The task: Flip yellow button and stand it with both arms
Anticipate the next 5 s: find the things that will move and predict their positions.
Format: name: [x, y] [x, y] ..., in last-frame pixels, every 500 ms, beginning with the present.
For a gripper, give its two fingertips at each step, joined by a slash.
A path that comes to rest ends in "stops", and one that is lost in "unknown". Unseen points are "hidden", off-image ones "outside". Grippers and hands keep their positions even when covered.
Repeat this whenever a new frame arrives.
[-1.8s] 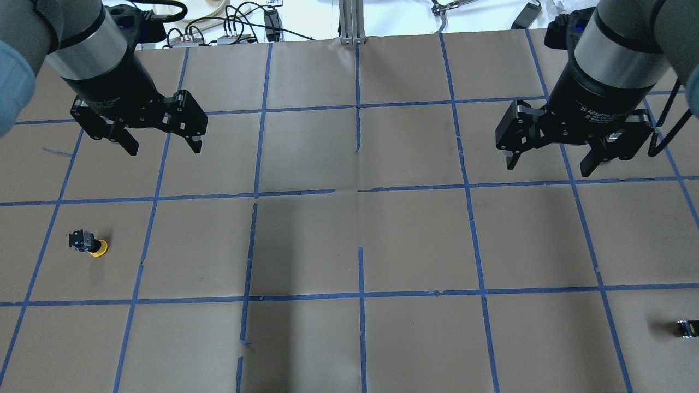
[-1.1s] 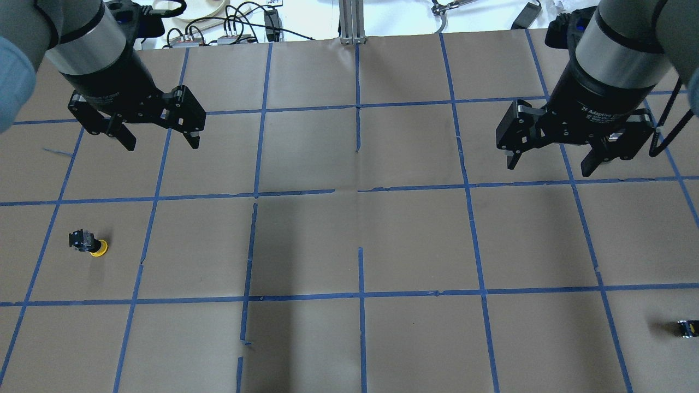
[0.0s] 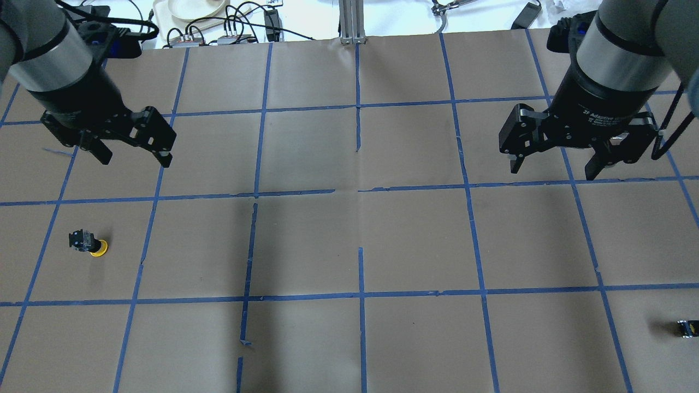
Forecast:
yellow push button: [88, 243] [88, 243] [88, 243] [88, 243] [88, 243] [89, 243] [93, 244] [146, 217] [205, 187] [249, 155] [292, 124]
robot's left gripper: [89, 162]/[142, 167] [42, 163]/[81, 183] [25, 177]/[43, 208] [49, 208]/[60, 239] [72, 222]/[82, 253] [76, 227]/[83, 254] [83, 234]/[85, 249] [109, 216]/[115, 227] [186, 184]/[193, 187] [269, 151]/[273, 143] [320, 110]/[320, 95]
robot's right gripper: [516, 169]/[586, 175] [513, 172]/[582, 179] [507, 174]/[575, 181] [494, 173]/[560, 182] [496, 175]/[562, 184] [497, 179]/[563, 189] [496, 186]/[563, 196] [489, 190]/[555, 207] [427, 153]/[475, 198] [387, 101]/[417, 159] [361, 72]/[381, 139]

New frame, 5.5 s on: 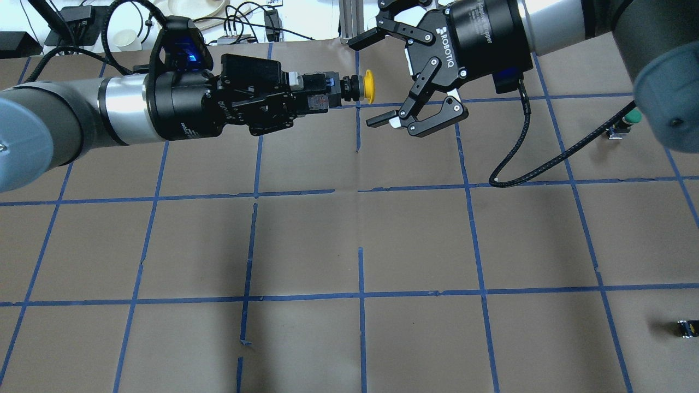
yellow push button: [339, 90] [339, 88] [339, 88] [339, 88] [341, 87] [343, 87] [381, 88] [456, 116] [519, 172] [564, 180] [610, 189]
robot's left gripper: [329, 102]/[328, 85] [329, 100]/[328, 83] [329, 101]/[328, 84] [329, 101]/[328, 84] [329, 100]/[328, 83] [324, 104]/[322, 76] [317, 122]/[317, 86] [284, 168]/[303, 151] [238, 192]/[269, 188] [202, 196]/[239, 200] [181, 189]/[223, 193]
robot's right gripper: [348, 52]/[365, 123] [347, 58]/[362, 122] [347, 67]/[359, 117] [348, 73]/[357, 114] [348, 79]/[355, 110] [349, 78]/[356, 109] [380, 77]/[387, 106] [461, 102]/[474, 125] [519, 163]/[539, 171] [573, 173]/[591, 170] [620, 187]/[633, 175]

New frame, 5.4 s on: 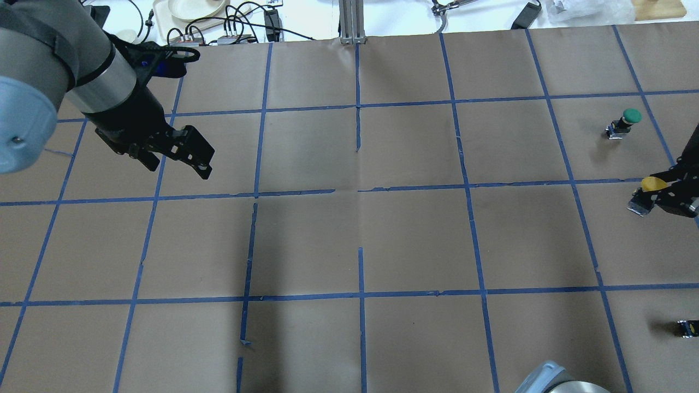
yellow push button: [648, 195] [652, 202] [660, 211] [658, 212] [654, 211] stops
robot's left gripper: [155, 161]/[204, 168] [150, 135]/[205, 138] [161, 157]/[218, 155] [173, 143]/[226, 141] [169, 111]/[222, 110] [159, 120]/[213, 123] [152, 121]/[208, 126] [155, 122]/[212, 126] [164, 127]/[220, 130] stops
robot's right gripper: [651, 195]/[659, 178] [657, 207]/[661, 189] [671, 214]/[673, 196] [665, 212]/[667, 194] [661, 212]/[663, 194] [659, 213]/[662, 189] [675, 215]/[685, 175] [685, 203]/outside [631, 185]/[680, 178] [579, 160]/[638, 171] [528, 146]/[591, 159]

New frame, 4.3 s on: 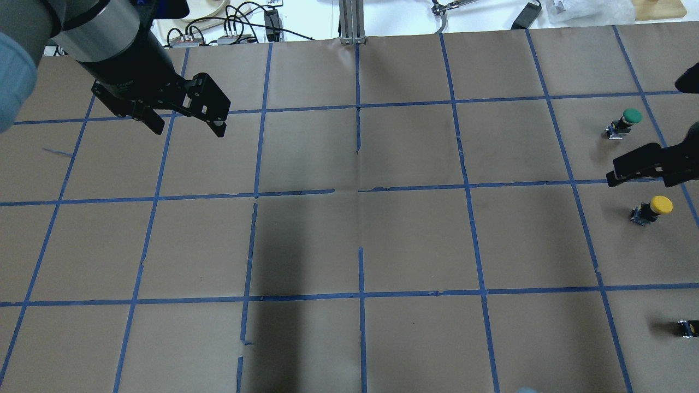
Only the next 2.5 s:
robot's right gripper: [598, 171]/[655, 177] [551, 145]/[613, 159] [507, 162]/[574, 169] [505, 183]/[572, 188] [503, 176]/[569, 181] [504, 173]/[571, 178]

